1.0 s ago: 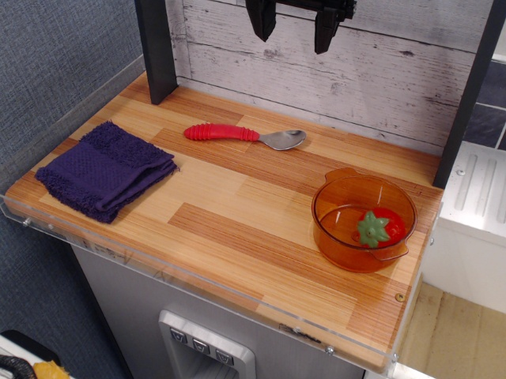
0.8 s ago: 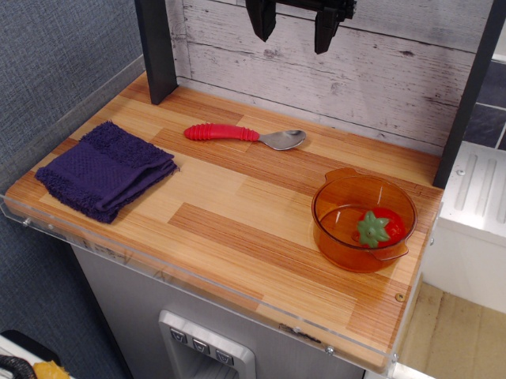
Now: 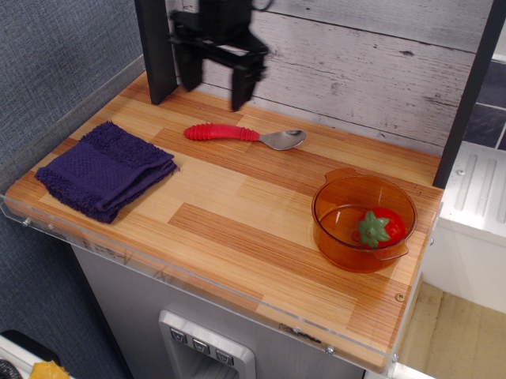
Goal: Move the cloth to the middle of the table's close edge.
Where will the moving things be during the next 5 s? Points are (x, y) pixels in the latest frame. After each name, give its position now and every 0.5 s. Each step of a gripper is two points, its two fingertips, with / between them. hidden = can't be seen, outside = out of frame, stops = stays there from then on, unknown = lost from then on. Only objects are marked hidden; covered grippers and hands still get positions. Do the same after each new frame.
purple folded cloth: (106, 171) (106, 171) (106, 171) (107, 172) (122, 182) (153, 199) (182, 212) (205, 222) (216, 230) stops
black robot gripper: (190, 90)/(236, 110) (117, 121)/(147, 136) (79, 154)/(87, 158) (80, 170)/(88, 174) (97, 183)/(105, 187) (127, 200)/(136, 204) (156, 212)/(165, 216) (180, 221)/(190, 225) (191, 234)/(200, 238) (188, 226)/(200, 231) (180, 180)/(208, 191)

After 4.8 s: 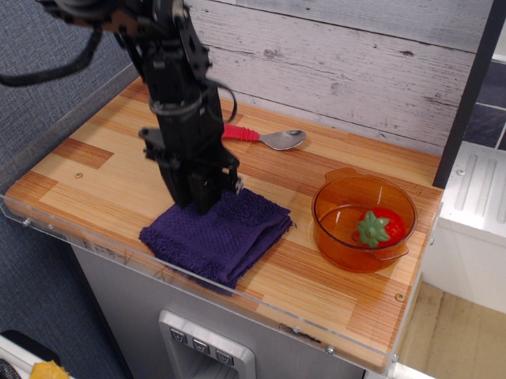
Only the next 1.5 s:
black robot gripper: (182, 206)/(202, 214) (177, 142)/(217, 155) (165, 97)/(205, 112) (142, 77)/(182, 91)

